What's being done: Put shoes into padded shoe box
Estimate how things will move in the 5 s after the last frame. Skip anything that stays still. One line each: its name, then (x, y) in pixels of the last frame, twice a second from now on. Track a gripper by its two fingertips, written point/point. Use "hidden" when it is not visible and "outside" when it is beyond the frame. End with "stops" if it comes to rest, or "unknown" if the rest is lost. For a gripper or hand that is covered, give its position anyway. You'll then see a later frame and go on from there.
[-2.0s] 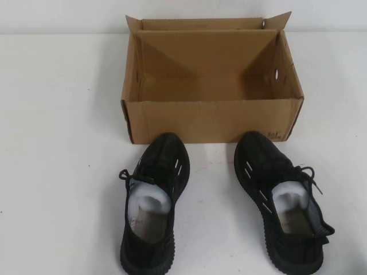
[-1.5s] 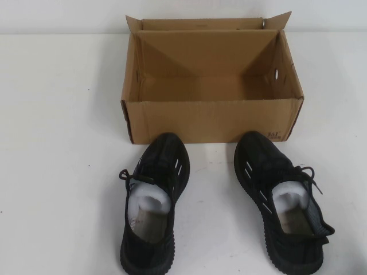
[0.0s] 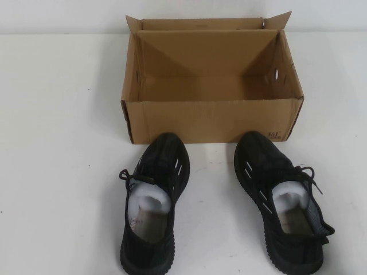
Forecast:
black sneaker with white stripes: (282, 203) (282, 203) (282, 203) (282, 203) (282, 203) (282, 203) (288, 204) (294, 205) (285, 203) (288, 149) (243, 62)
robot's right gripper: outside outside outside (313, 194)/(314, 186) (294, 178)/(291, 153) (288, 176)/(285, 156) (286, 178)/(283, 159) (292, 166)/(292, 166) (318, 143)/(318, 143) (309, 97)/(309, 97) outside

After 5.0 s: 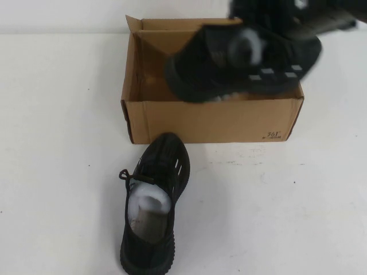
black sneaker with white stripes: (243, 62) (225, 56) (218, 58) (217, 65) (217, 74) (218, 75) (218, 77) stops
robot's right gripper: outside outside outside (226, 0)/(226, 0) (224, 11)/(224, 11) (222, 7)/(223, 7) (217, 11)/(218, 11) (215, 14)/(215, 14) (210, 12)/(227, 9) (214, 14)/(216, 14) (210, 3)/(210, 3)

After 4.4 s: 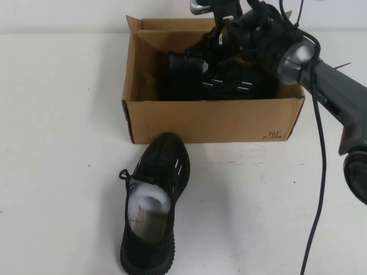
robot's right gripper: (211, 17)/(221, 15) (210, 4)/(211, 4) (206, 1)/outside outside (357, 34)/(357, 34) outside outside outside outside outside outside

